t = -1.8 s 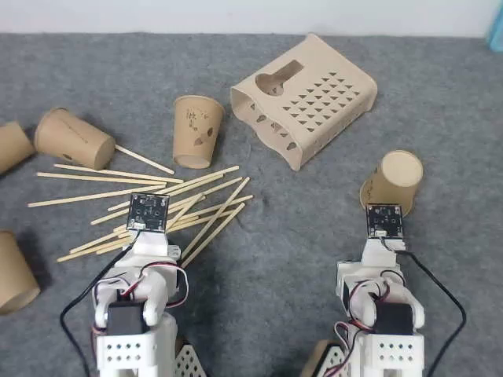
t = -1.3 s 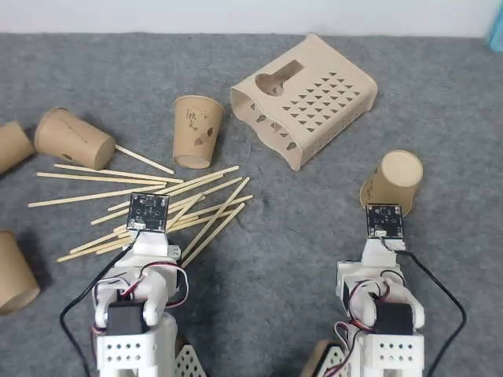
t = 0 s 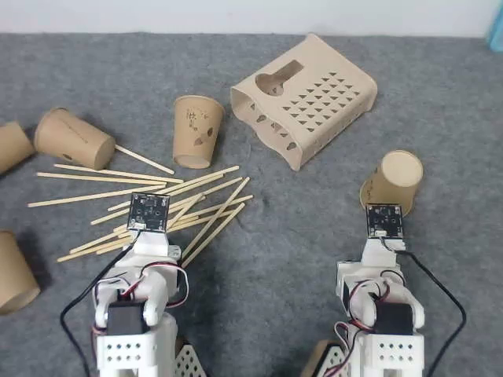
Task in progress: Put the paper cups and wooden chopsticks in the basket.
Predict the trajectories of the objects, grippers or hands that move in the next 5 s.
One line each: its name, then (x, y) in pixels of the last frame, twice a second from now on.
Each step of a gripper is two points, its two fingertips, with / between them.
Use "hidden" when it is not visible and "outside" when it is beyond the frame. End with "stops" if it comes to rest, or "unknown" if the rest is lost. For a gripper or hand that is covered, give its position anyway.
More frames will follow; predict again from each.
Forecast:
beige plastic basket: (305, 101) (305, 101) (305, 101) (305, 101) (305, 101) (305, 101) (305, 101) (304, 95) (271, 93) (236, 116) (242, 114)
brown paper cup with leaf print: (196, 131) (196, 131) (196, 131) (196, 131) (196, 131) (196, 131) (196, 131) (196, 131) (189, 147) (165, 153) (165, 149)
left gripper: (151, 250)/(156, 250) (151, 226)/(156, 226) (162, 187)/(167, 188) (181, 159)/(201, 163) (213, 147)/(245, 156) (255, 143)/(295, 158) (282, 137)/(326, 149) (292, 126)/(322, 132) (289, 102)/(303, 105) (259, 126)/(271, 131) (259, 127)/(277, 135)

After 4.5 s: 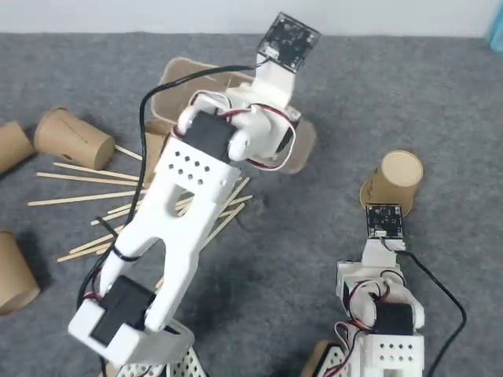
beige plastic basket: (236, 116) (242, 114) (274, 113) stops
brown paper cup with leaf print: (165, 153) (165, 149) (173, 139) hidden (193, 145) stops
left gripper: (259, 126)/(271, 131) (259, 127)/(277, 135) (268, 121)/(312, 134) (233, 125)/(277, 140) (135, 166)/(182, 171) (116, 218)/(158, 215) (133, 223)/(170, 223) stops
right gripper: (369, 263)/(375, 263) (369, 263)/(375, 263) (369, 263)/(375, 263) (369, 263)/(375, 263) (369, 263)/(375, 263) (361, 264)/(372, 263) (335, 263)/(362, 260) (351, 236)/(378, 236) (374, 184)/(399, 189) (364, 148)/(393, 154) (353, 127)/(384, 131)

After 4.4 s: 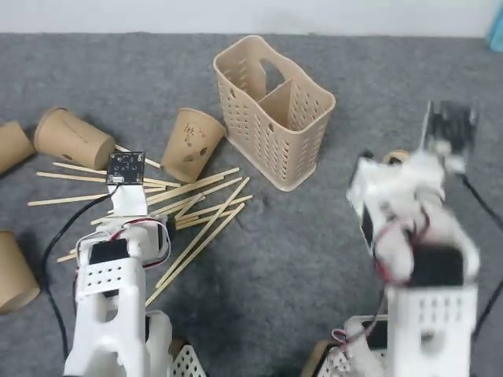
beige plastic basket: (274, 113) (277, 113) (280, 113) (283, 112) stops
brown paper cup: (392, 185) (392, 185) (392, 185) (392, 185) (392, 185) (392, 185) (392, 185) (422, 195) (453, 221) (468, 229) (484, 237)
right gripper: (366, 152)/(395, 159) (356, 131)/(385, 136) (345, 110)/(376, 113) (338, 91)/(369, 93) (346, 85)/(376, 86) (374, 126)/(404, 128) (402, 167)/(432, 170) (456, 203)/(479, 206) (489, 234)/(501, 240) outside outside

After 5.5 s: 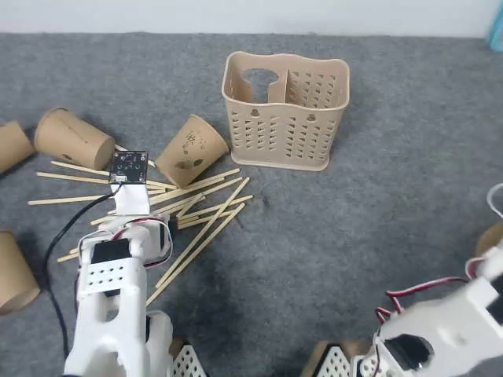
brown paper cup: (500, 245) hidden hidden hidden (500, 200) (399, 80) (328, 82) (323, 79) (327, 81) (321, 81) (321, 81)
right gripper: outside outside outside outside outside (405, 82)/(417, 86) (352, 97)/(364, 98) (346, 92)/(358, 93) (346, 92)/(362, 92) (355, 85)/(381, 86) (350, 145)/(379, 141)

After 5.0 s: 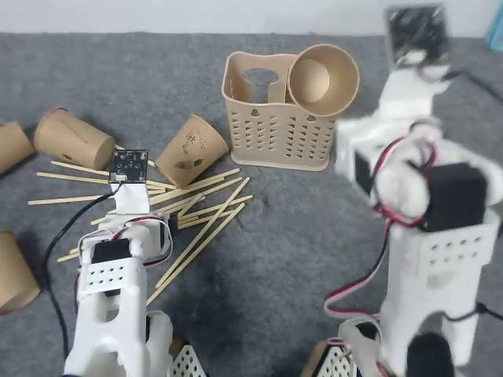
brown paper cup: (321, 81) (317, 81) (317, 81) (317, 81) (314, 88) stops
left gripper: (134, 221)/(174, 221) (134, 221)/(174, 221) (134, 221)/(174, 221) (134, 221)/(174, 221) (134, 221)/(174, 221) (134, 221)/(174, 221) (121, 220)/(156, 217) (127, 193)/(160, 190) (150, 149)/(179, 149) (175, 125)/(199, 128) (185, 134)/(202, 138)
right gripper: (350, 145)/(379, 141) (300, 139)/(333, 130) (305, 135)/(337, 126) (307, 136)/(337, 128) (310, 100)/(339, 96) (336, 144)/(363, 140) (337, 212)/(360, 206) (335, 238)/(355, 232) stops

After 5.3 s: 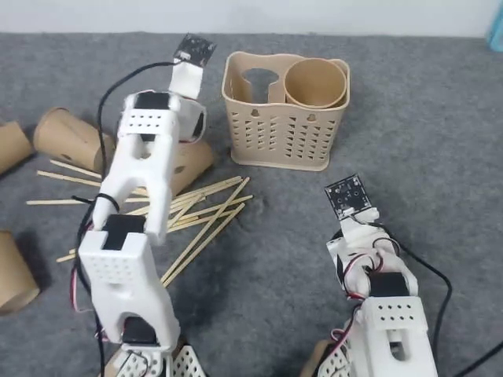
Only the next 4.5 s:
brown paper cup with leaf print: (178, 163) (174, 165) (174, 165) (165, 172) (142, 198) (119, 228) (98, 241) (95, 247) (99, 254) (99, 254)
wooden chopstick: (112, 180) (109, 181) (109, 181) (105, 188) (93, 204) (83, 214) hidden (73, 220) (73, 220) hidden
wooden chopstick: (101, 185) (100, 186) (100, 186) (98, 192) (88, 208) (78, 220) hidden (68, 226) hidden hidden
wooden chopstick: (94, 201) (93, 203) (93, 203) (90, 208) (82, 222) (73, 237) (66, 243) hidden (63, 246) (63, 246)
left gripper: (174, 139)/(189, 144) (135, 119)/(151, 124) (152, 120)/(168, 125) (179, 134)/(194, 138) (147, 163)/(161, 166) (112, 198)/(124, 202) (74, 222)/(83, 227) (64, 234)/(74, 239) (83, 254)/(92, 260) (86, 259)/(96, 265)

